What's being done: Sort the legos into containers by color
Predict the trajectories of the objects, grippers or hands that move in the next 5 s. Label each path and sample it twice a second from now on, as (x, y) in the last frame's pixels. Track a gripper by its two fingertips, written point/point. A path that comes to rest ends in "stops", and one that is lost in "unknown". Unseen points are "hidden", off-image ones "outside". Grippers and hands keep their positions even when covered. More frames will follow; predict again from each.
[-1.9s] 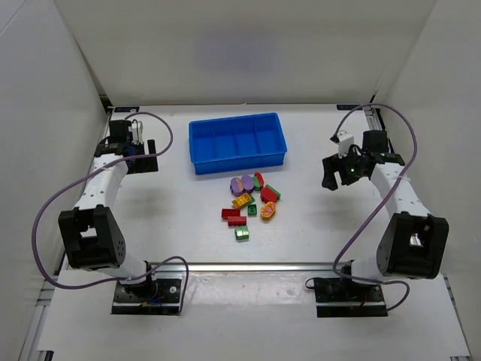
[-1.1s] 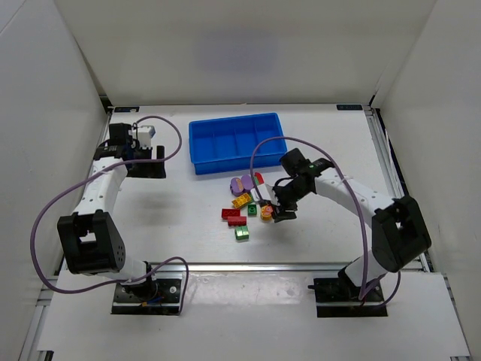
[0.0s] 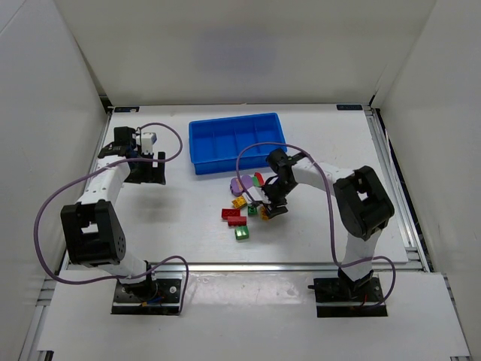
orange oval lego: (267, 212) (267, 212) (246, 160) (244, 130) (245, 133) (245, 141) stops
robot's left gripper: (142, 182)/(164, 182) (142, 181)/(164, 181) (142, 181)/(165, 181) (141, 173)/(164, 173) (142, 176)/(165, 175) (145, 175)/(167, 174) (170, 171)/(190, 178) (173, 180)/(193, 189) (167, 182)/(188, 191) stops
robot's right gripper: (269, 218)/(260, 205) (269, 218)/(263, 208) (245, 169)/(243, 157) (244, 129)/(248, 121) (243, 138)/(251, 126) (256, 150)/(259, 134) (269, 217)/(272, 206) (264, 210)/(267, 199) (252, 210)/(255, 200) (246, 212)/(249, 202) (246, 218)/(248, 208)

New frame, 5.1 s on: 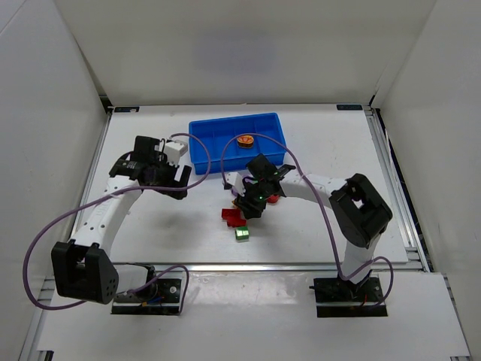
red rectangular brick: (231, 214) (231, 214) (231, 214) (231, 214) (231, 214) (231, 214) (231, 214) (231, 214) (232, 211) (233, 207) (234, 200)
red rectangular brick: (236, 222) (236, 222) (236, 222) (236, 222) (236, 222) (236, 222) (236, 222) (236, 222) (232, 230) (227, 241) (222, 250)
green square brick: (241, 233) (241, 233) (241, 233) (241, 233) (241, 233) (241, 233) (241, 233) (241, 233) (238, 242) (234, 255) (230, 266)
robot's left gripper: (165, 185)/(186, 194) (164, 185)/(185, 194) (165, 185)/(186, 194) (167, 172)/(188, 181) (168, 175)/(188, 184) (196, 184)/(206, 201) (212, 201)/(212, 218) (223, 205)/(219, 222) (231, 209)/(226, 226) (230, 209)/(228, 219) (227, 198)/(226, 207)
robot's right gripper: (246, 217)/(248, 208) (248, 213)/(248, 209) (260, 176)/(262, 173) (276, 128)/(279, 125) (264, 138)/(272, 130) (274, 136)/(285, 125) (341, 141)/(358, 135) (348, 150)/(366, 146) (349, 156)/(367, 152) stops

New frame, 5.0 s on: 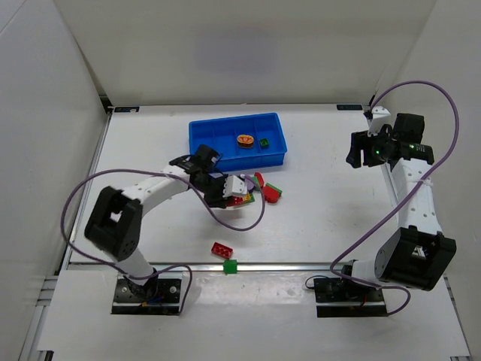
red rectangular brick: (234, 201) (233, 147) (232, 134) (231, 142) stops
red rectangular brick: (222, 250) (222, 250) (222, 250) (222, 250) (222, 250) (222, 250) (222, 250) (222, 250) (223, 248) (235, 205) (237, 134)
robot's left gripper: (227, 198)/(226, 207) (228, 137)/(231, 145) (219, 128)/(225, 134) (215, 133)/(224, 143) (202, 194)/(201, 211) (211, 230)/(205, 249) (224, 235)/(215, 252) (226, 240)/(216, 257) (225, 245)/(220, 253) (238, 191)/(238, 200) (231, 134)/(236, 140)
robot's right gripper: (348, 159)/(365, 155) (344, 156)/(361, 153) (343, 155)/(364, 151) (343, 155)/(364, 151) (337, 161)/(357, 156) (332, 168)/(352, 161) (335, 172)/(356, 165) (336, 175)/(358, 168) (337, 177)/(359, 170) (334, 180)/(355, 173) (333, 173)/(354, 168)

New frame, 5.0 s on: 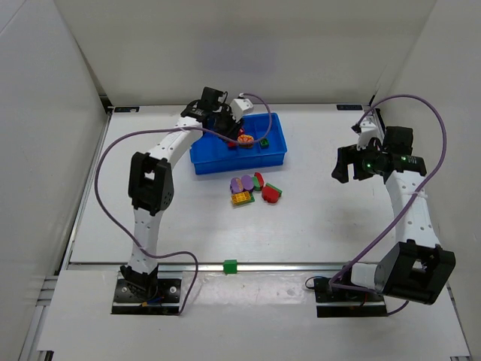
red rectangular brick: (238, 134) (232, 136) (225, 143) (222, 147) stops
green square brick: (230, 266) (230, 266) (230, 266) (230, 266) hidden hidden hidden hidden hidden (245, 179) (248, 171)
robot's left gripper: (233, 133)/(237, 139) (222, 134)/(228, 140) (218, 134)/(229, 143) (223, 186)/(222, 205) (227, 255)/(217, 273) (235, 256)/(225, 273) (236, 260)/(225, 277) (233, 262)/(225, 278) (234, 261)/(231, 271) (242, 207)/(243, 217) (240, 169)/(244, 177)
robot's right gripper: (333, 174)/(354, 168) (333, 173)/(354, 168) (333, 173)/(353, 168) (324, 181)/(343, 172) (322, 185)/(340, 175) (324, 187)/(343, 177) (325, 188)/(345, 178) (325, 192)/(345, 182) (327, 193)/(347, 183) (318, 183)/(335, 177) (288, 149)/(299, 153)

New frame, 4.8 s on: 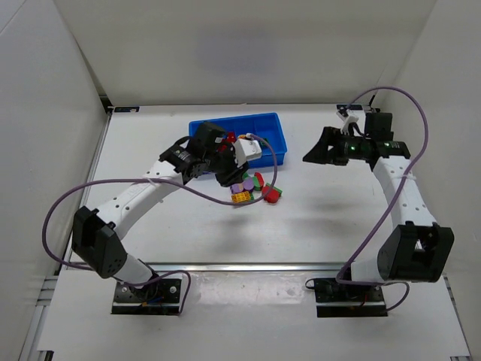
green square brick: (245, 175) (253, 164) (259, 163) (261, 164) (261, 164) hidden hidden (278, 145) (274, 137) (270, 147) (271, 150)
robot's left gripper: (239, 172)/(243, 181) (247, 160)/(251, 168) (253, 160)/(258, 169) (256, 160)/(261, 168) (254, 159)/(259, 167) (254, 162)/(259, 170) (250, 167)/(255, 175) (253, 155)/(257, 164) (250, 142)/(256, 150) (249, 136)/(255, 143) (271, 127)/(276, 134)
robot's right gripper: (303, 158)/(316, 160) (271, 152)/(280, 157) (255, 158)/(264, 162) (255, 159)/(260, 162) (256, 160)/(258, 162) (258, 164)/(260, 164) (277, 156)/(279, 157) (281, 143)/(284, 144) (272, 136)/(275, 136) (263, 141)/(276, 138) (319, 118)/(336, 118)

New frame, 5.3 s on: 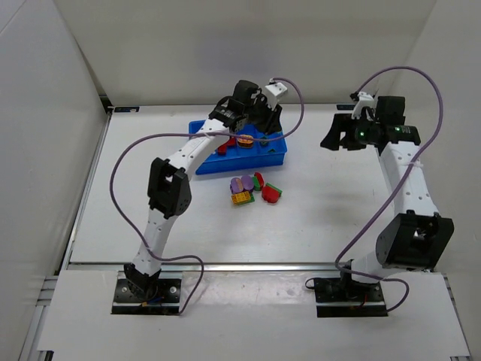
robot's left gripper: (275, 123)/(281, 129) (269, 131)/(275, 136) (263, 121)/(275, 131) (250, 81)/(266, 94) (210, 124)/(226, 137) (230, 188)/(240, 200) (251, 193)/(268, 201) (257, 192)/(277, 201) (261, 190)/(279, 200) (265, 188)/(282, 198) (261, 190)/(277, 199)
robot's right gripper: (322, 143)/(339, 143) (322, 150)/(339, 148) (314, 158)/(329, 154) (287, 208)/(292, 196) (281, 198)/(285, 185) (298, 188)/(306, 177) (316, 188)/(329, 180) (322, 191)/(336, 184) stops

